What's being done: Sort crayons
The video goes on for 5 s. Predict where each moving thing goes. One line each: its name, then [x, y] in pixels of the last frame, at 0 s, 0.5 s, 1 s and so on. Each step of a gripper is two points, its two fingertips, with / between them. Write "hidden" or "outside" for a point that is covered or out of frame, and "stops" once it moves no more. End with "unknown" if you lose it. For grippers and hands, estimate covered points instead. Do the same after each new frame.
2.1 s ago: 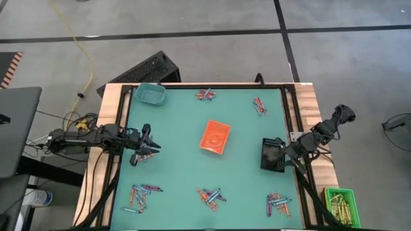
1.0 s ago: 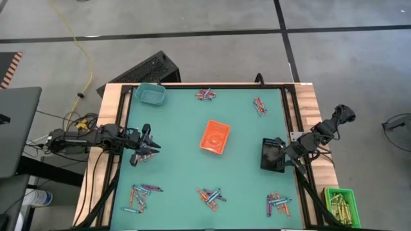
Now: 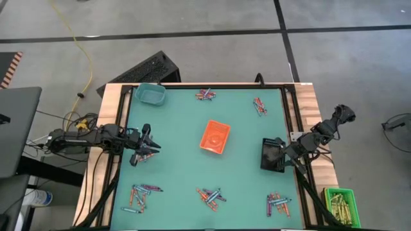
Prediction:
robot's right gripper: [276, 169]/[273, 165] [272, 164]/[269, 160] [266, 156]/[264, 152] [265, 146]/[264, 141] [264, 135]/[264, 130] [247, 122]/[248, 118] [244, 107]/[248, 102] [252, 107]/[256, 101] [262, 104]/[266, 100] [262, 106]/[265, 102] [259, 108]/[262, 104]

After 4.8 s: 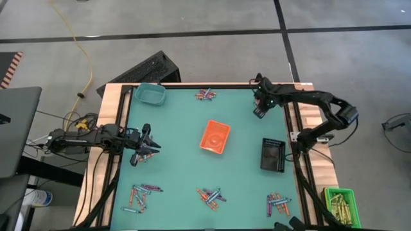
blue crayon: hidden hidden hidden hidden hidden hidden hidden [245, 108] [237, 114] [229, 119] [216, 125]
robot's left gripper: [160, 149]/[159, 152] [160, 149]/[159, 152] [160, 149]/[159, 152] [160, 149]/[159, 152] [160, 149]/[159, 152] [160, 149]/[159, 152] [160, 149]/[159, 152] [160, 149]/[159, 152] [160, 149]/[159, 152] [161, 147]/[160, 150] [157, 127]/[157, 130]
robot's right gripper: [260, 107]/[263, 104] [259, 107]/[262, 104] [258, 108]/[262, 105] [259, 109]/[262, 107] [259, 109]/[262, 107] [261, 108]/[261, 108] [256, 110]/[256, 110] [247, 112]/[247, 111] [239, 117]/[240, 117] [232, 120]/[232, 120] [222, 130]/[222, 129]

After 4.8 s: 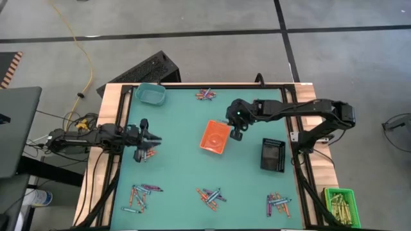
blue crayon: [223, 122] [206, 129] [200, 134] [200, 134] [200, 134] [200, 134] [189, 110] hidden hidden hidden hidden
robot's left gripper: [161, 137]/[161, 141] [160, 123]/[161, 130] [183, 121]/[185, 132] [201, 131]/[201, 142] [201, 133]/[201, 137] [202, 134]/[202, 134] [190, 106]/[190, 106] [166, 84]/[166, 84] [157, 88]/[158, 88] [154, 90]/[157, 93] [155, 102]/[158, 106]
robot's right gripper: [227, 125]/[227, 124] [209, 131]/[209, 131] [201, 135]/[201, 135] [201, 135]/[201, 135] [201, 135]/[201, 134] [202, 133]/[202, 132] [211, 126]/[213, 115] [215, 131]/[216, 122] [215, 137]/[216, 128] [215, 143]/[216, 135] [216, 142]/[217, 134]

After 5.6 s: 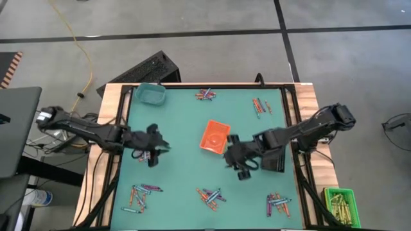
blue crayon: [281, 202] hidden hidden hidden hidden hidden hidden hidden hidden hidden [226, 175]
blue crayon: [278, 201] hidden hidden hidden hidden hidden hidden [264, 180] [259, 173] stops
robot's left gripper: [171, 146]/[171, 152] [182, 168]/[181, 174] [191, 174]/[189, 180] [192, 174]/[191, 180] [192, 174]/[190, 180] [192, 174]/[190, 180] [192, 174]/[190, 180] [192, 174]/[190, 180] [192, 174]/[190, 180] [198, 174]/[196, 181] [208, 169]/[207, 176]
robot's right gripper: [226, 168]/[223, 160] [243, 192]/[241, 184] [268, 206]/[268, 199] [276, 219]/[276, 214] [283, 208]/[283, 203] [281, 204]/[282, 200] [280, 207]/[280, 204] [281, 207]/[281, 206] [276, 203]/[276, 202] [250, 186]/[250, 186] [220, 172]/[221, 172]

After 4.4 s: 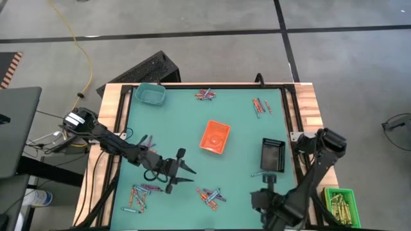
blue crayon: hidden [229, 174] [214, 180] [211, 179] [207, 171] [200, 151] [194, 132] hidden hidden hidden hidden
robot's left gripper: [196, 174]/[194, 181] [207, 171]/[205, 178] [206, 175]/[204, 182] [206, 175]/[204, 182] [205, 178]/[205, 179] [209, 162]/[209, 162] [194, 114]/[194, 114] [167, 93]/[167, 94] [161, 90]/[161, 90] [159, 93]/[159, 96] [158, 87]/[158, 91]
robot's right gripper: [256, 191]/[256, 191] [225, 172]/[225, 172] [210, 176]/[210, 175] [203, 172]/[203, 172] [203, 173]/[203, 172] [219, 165]/[221, 158] [243, 167]/[246, 160] [253, 173]/[256, 167] [254, 173]/[257, 168] [256, 176]/[259, 171] [258, 177]/[261, 171]

